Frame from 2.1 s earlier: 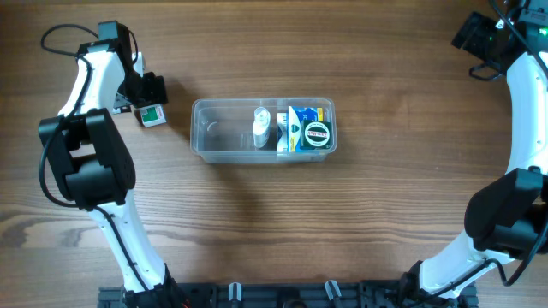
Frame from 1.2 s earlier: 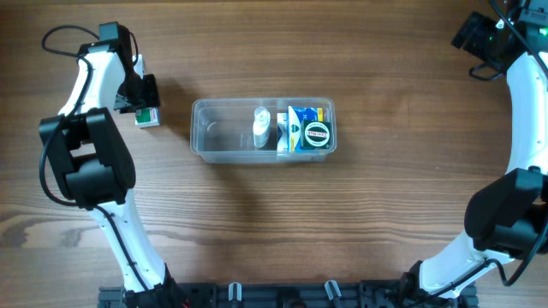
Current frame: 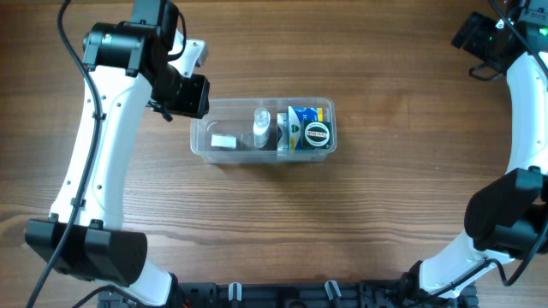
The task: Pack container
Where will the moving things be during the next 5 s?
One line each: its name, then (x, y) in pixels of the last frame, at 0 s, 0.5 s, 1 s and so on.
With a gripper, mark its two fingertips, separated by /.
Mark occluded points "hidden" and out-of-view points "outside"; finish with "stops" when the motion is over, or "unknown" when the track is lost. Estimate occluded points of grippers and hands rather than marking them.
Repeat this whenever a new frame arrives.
robot's left gripper: (186, 107)/(207, 110) (189, 119)/(204, 123) (205, 153)/(205, 153) (210, 152)/(210, 152) (211, 130)/(219, 131) (182, 49)/(227, 52) (152, 89)/(204, 88) (149, 101)/(202, 99) (124, 123)/(177, 121) (127, 165)/(169, 155) (130, 165)/(168, 156)

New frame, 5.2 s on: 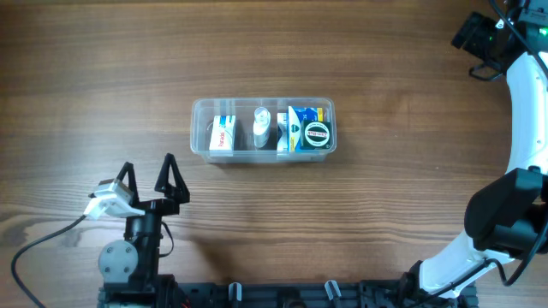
robot's left gripper: (131, 163)/(169, 154) (141, 168)/(177, 159) stops
robot's right gripper: (464, 35)/(505, 56) (464, 35)/(505, 56) (464, 35)/(505, 56) (464, 35)/(505, 56) (477, 27)/(522, 50) (512, 65)/outside (424, 151)/(488, 147) (398, 153)/(451, 147) (395, 153)/(447, 148) (389, 159)/(438, 154) (389, 159)/(438, 154)

